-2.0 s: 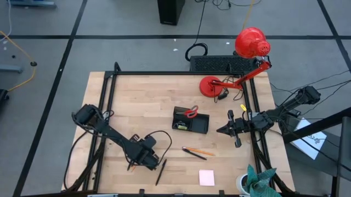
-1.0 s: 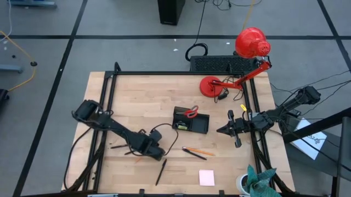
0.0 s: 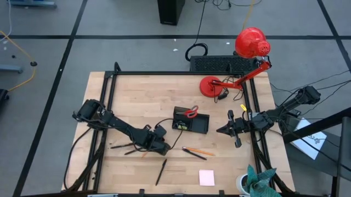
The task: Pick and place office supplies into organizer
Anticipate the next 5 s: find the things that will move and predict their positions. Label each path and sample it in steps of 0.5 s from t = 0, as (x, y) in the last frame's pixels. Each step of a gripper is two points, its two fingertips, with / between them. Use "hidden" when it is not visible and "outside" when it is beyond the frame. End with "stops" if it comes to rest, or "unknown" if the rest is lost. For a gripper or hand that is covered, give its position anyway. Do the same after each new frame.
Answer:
orange pencil: (152, 147) (152, 147) (152, 146) (152, 146) hidden (154, 146) (154, 146) hidden hidden hidden (184, 126)
robot's left gripper: (162, 137)/(163, 138) (161, 136)/(165, 141) (160, 137)/(164, 143) (160, 138)/(163, 143) (160, 138)/(163, 143) (160, 139)/(163, 144) (160, 141)/(162, 144) (162, 142)/(162, 142) (170, 141)/(170, 141) (183, 139)/(183, 139) (194, 124)/(194, 125)

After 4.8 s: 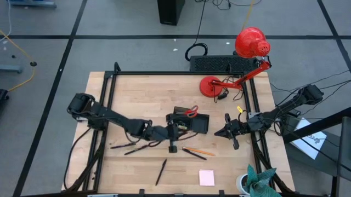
orange pencil: (180, 135) (189, 115) (190, 112) (189, 113) (187, 112) stops
robot's left gripper: (188, 131)/(188, 132) (196, 114)/(196, 115) (196, 111)/(196, 112) (197, 110)/(197, 111) (191, 109)/(191, 110) (191, 109)/(191, 110) (191, 105)/(191, 107) (190, 102)/(190, 108) (159, 138)/(160, 143) (162, 159)/(162, 160) (178, 160)/(178, 161)
robot's right gripper: (215, 134)/(215, 134) (215, 135)/(215, 135) (215, 135)/(215, 135) (214, 135)/(214, 135) (214, 135)/(214, 135) (214, 133)/(214, 133) (214, 133)/(214, 133) (214, 133)/(214, 133) (215, 132)/(215, 132) (215, 136)/(215, 136) (219, 143)/(219, 143)

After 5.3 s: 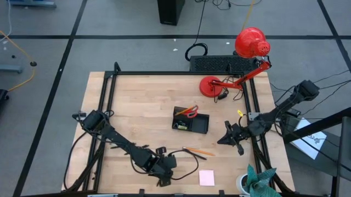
robot's left gripper: (172, 168)/(172, 168) (169, 168)/(169, 168) (168, 164)/(168, 164) (192, 155)/(193, 156) (174, 143)/(174, 144) (143, 146)/(143, 147) (140, 149)/(140, 149) (143, 146)/(145, 154) (142, 144)/(145, 150) (144, 145)/(145, 147) (163, 150)/(163, 152)
robot's right gripper: (218, 143)/(218, 143) (218, 143)/(218, 143) (218, 140)/(218, 140) (217, 138)/(217, 138) (216, 136)/(216, 136) stops

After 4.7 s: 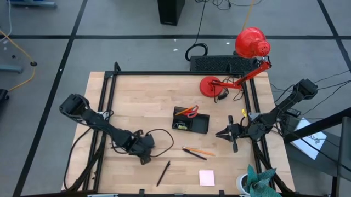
black pen: hidden hidden (178, 130) (182, 120) (185, 111) stops
robot's left gripper: (150, 149)/(150, 150) (170, 146)/(170, 147) (187, 121)/(187, 123) (187, 104)/(187, 106) (190, 111)/(190, 113) (190, 111)/(189, 114) (183, 107)/(183, 115) (145, 130)/(146, 136) (130, 139)/(131, 146) (127, 141)/(129, 148) (127, 141)/(129, 147)

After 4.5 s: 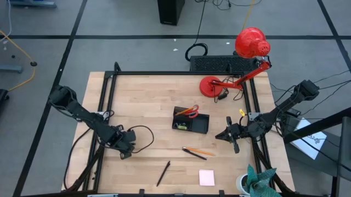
black pen: (123, 146) (127, 145) (130, 145) (133, 145) (152, 137) (166, 128) (176, 118) (186, 108) (186, 111) stops
robot's left gripper: (127, 141)/(129, 148) (127, 141)/(129, 147) (131, 142)/(131, 143) (139, 145)/(140, 146) (160, 138)/(160, 139) (171, 122)/(171, 123) (181, 110)/(181, 111) (191, 107)/(191, 108) (190, 113)/(190, 115) stops

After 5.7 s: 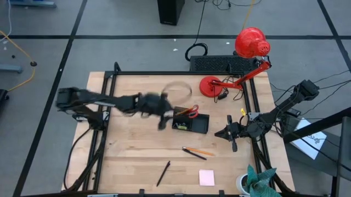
black pen: (163, 173) (163, 173) (163, 173) hidden hidden hidden hidden (148, 172) (146, 173) hidden hidden
robot's left gripper: (179, 112)/(178, 118) (165, 174)/(165, 175) (172, 179)/(172, 179) (164, 171)/(164, 171) (162, 166)/(162, 167) (165, 176)/(165, 176) (160, 184)/(160, 184) (145, 183)/(145, 183) (139, 177)/(139, 177) (151, 174)/(151, 174) (154, 168)/(154, 169)

